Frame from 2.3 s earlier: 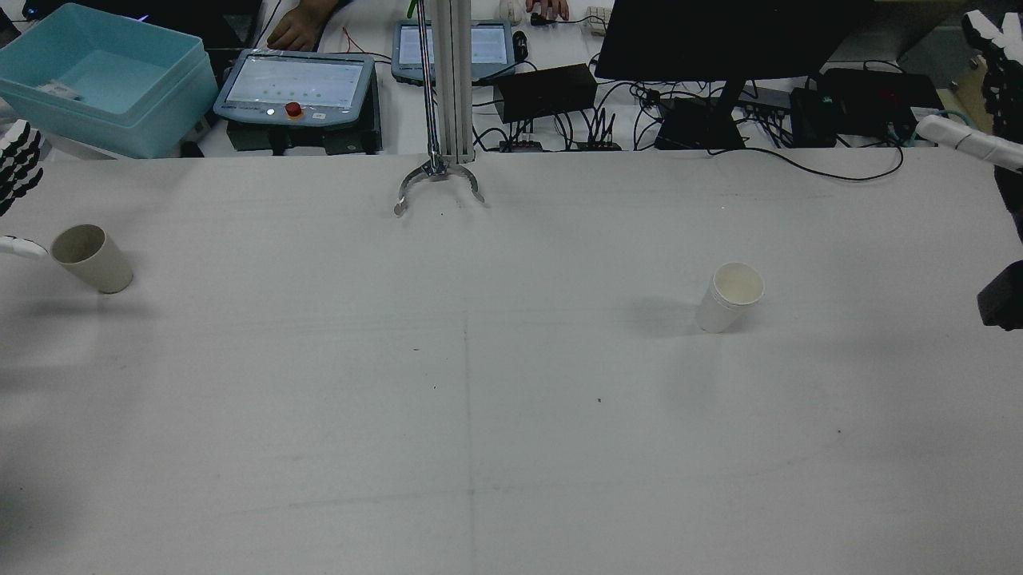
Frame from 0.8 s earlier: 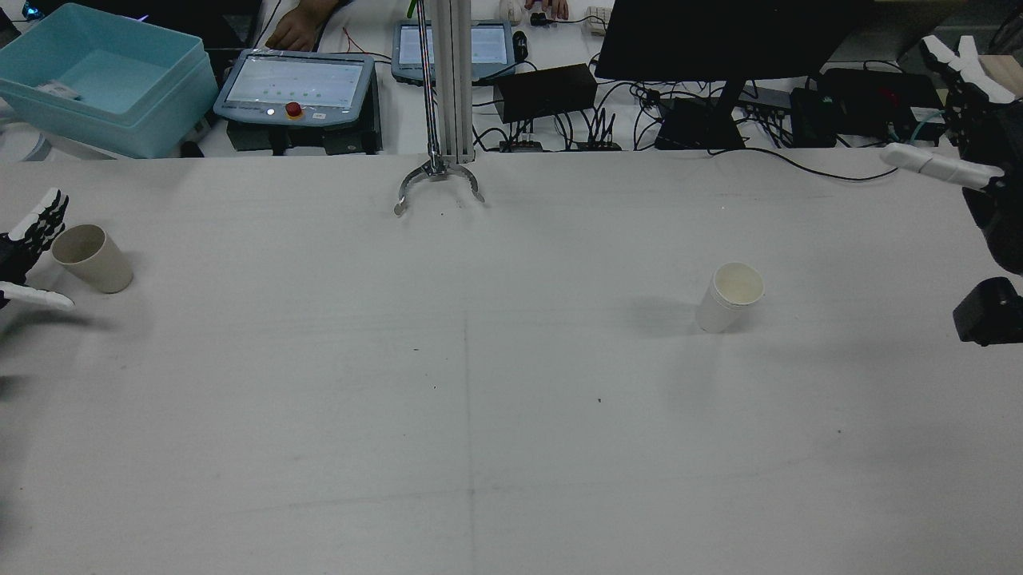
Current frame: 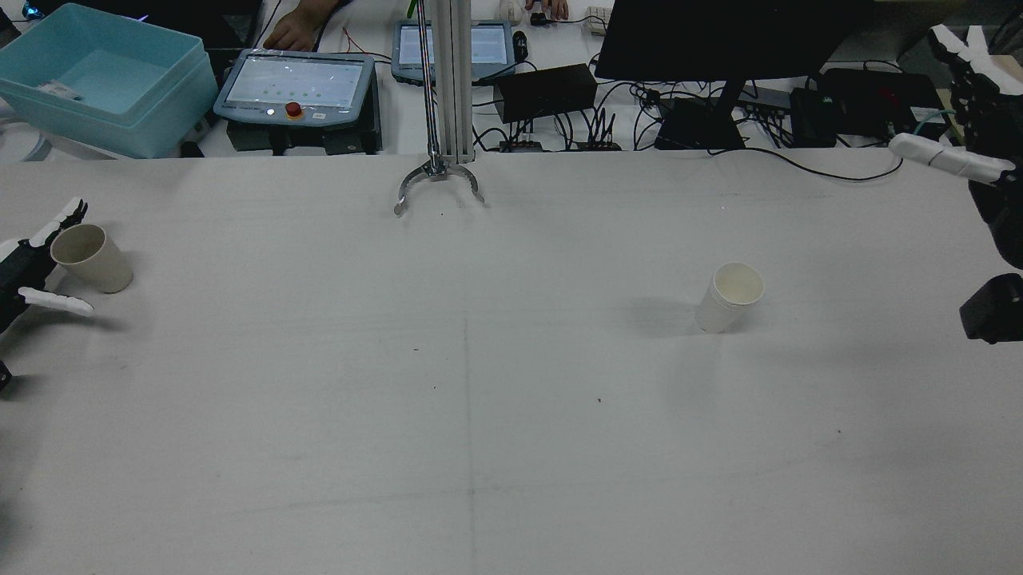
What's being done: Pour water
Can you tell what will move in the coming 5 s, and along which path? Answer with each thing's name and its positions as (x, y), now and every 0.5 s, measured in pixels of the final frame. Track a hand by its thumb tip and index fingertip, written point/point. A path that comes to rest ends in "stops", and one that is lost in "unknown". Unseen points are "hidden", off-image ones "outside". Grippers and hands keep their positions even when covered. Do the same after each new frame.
beige paper cup: (93, 259) (93, 259) (95, 257) (93, 254) (87, 250) (82, 245) (63, 243) (44, 250) (40, 252) (34, 255) (27, 259)
left robot hand: (91, 311)/(82, 200) (102, 297)/(88, 195) (114, 290)/(106, 197) (118, 280)/(113, 195) (115, 264)/(109, 190) (112, 248)/(105, 184) (95, 247)/(87, 178) (77, 255)/(69, 184) (73, 257)/(64, 185) (67, 261)/(58, 188) (62, 266)/(51, 192)
right robot hand: (890, 144)/(932, 27) (882, 152)/(920, 35) (880, 153)/(917, 38) (873, 158)/(912, 45) (862, 166)/(903, 54) (847, 176)/(891, 65) (769, 236)/(805, 146) (731, 278)/(759, 199) (720, 291)/(747, 215) (723, 291)/(750, 218) (723, 306)/(752, 232)

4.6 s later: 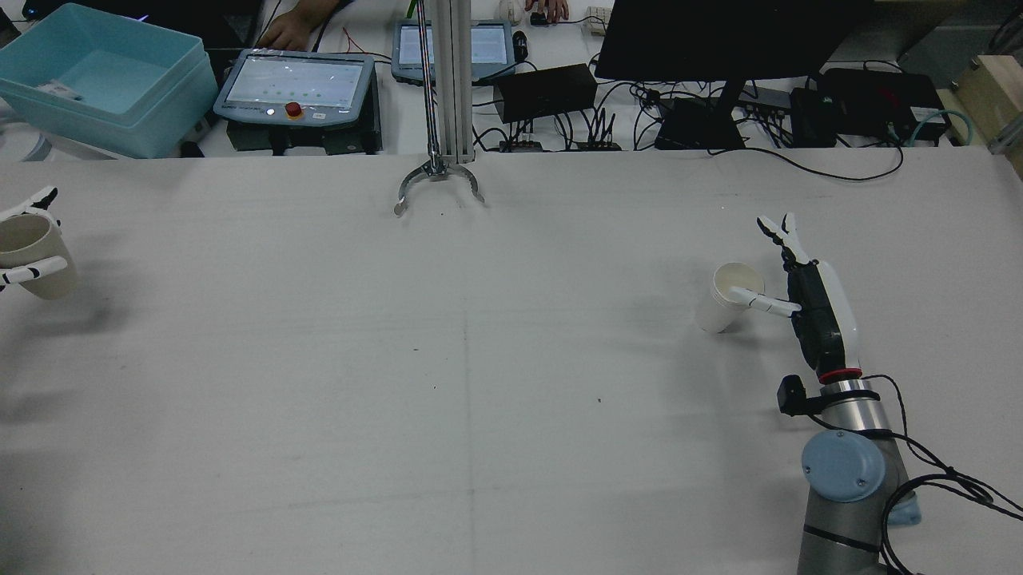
beige paper cup: (32, 256) (25, 261) (22, 264) (21, 266) (21, 265) (141, 235) (348, 251) (469, 301) (525, 333) (528, 337) (524, 323)
white ribbed paper cup: (729, 297) (729, 297) (728, 297) (726, 296) (723, 300) (732, 255) (744, 230) (732, 190) (715, 151) (658, 160) (611, 195)
left robot hand: (66, 262)/(56, 188) (60, 267)/(49, 194) (54, 272)/(45, 197) (54, 274)/(45, 201) (56, 273)/(46, 198) (174, 247)/(171, 174) (377, 273)/(379, 191) (496, 331)/(500, 234) (550, 366)/(557, 264) (553, 371)/(560, 268) (550, 357)/(554, 253)
right robot hand: (731, 291)/(758, 219) (719, 310)/(749, 235) (699, 310)/(725, 244) (693, 308)/(706, 266) (686, 301)/(702, 279) (696, 257)/(711, 233) (708, 232)/(722, 208) (693, 197)/(709, 170) (672, 168)/(690, 130) (634, 202)/(639, 107) (601, 248)/(590, 129)

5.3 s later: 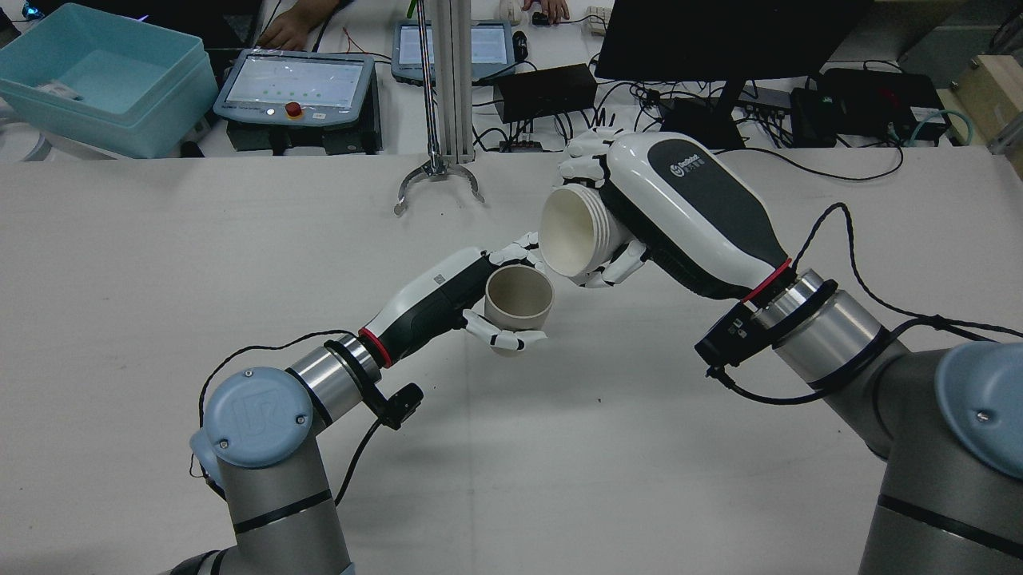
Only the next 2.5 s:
beige paper cup: (518, 305) (494, 267) (382, 228) (186, 234) (2, 246) hidden
white ribbed paper cup: (588, 232) (620, 182) (711, 90) (740, 117) (745, 176) (737, 205)
left robot hand: (545, 337)/(545, 233) (523, 296)/(527, 192) (414, 252)/(413, 155) (211, 249)/(201, 166) (19, 252)/(0, 182) outside
right robot hand: (583, 283)/(563, 169) (609, 236)/(598, 118) (667, 125)/(694, 38) (691, 130)/(716, 77) (703, 174)/(714, 144) (698, 202)/(708, 173)

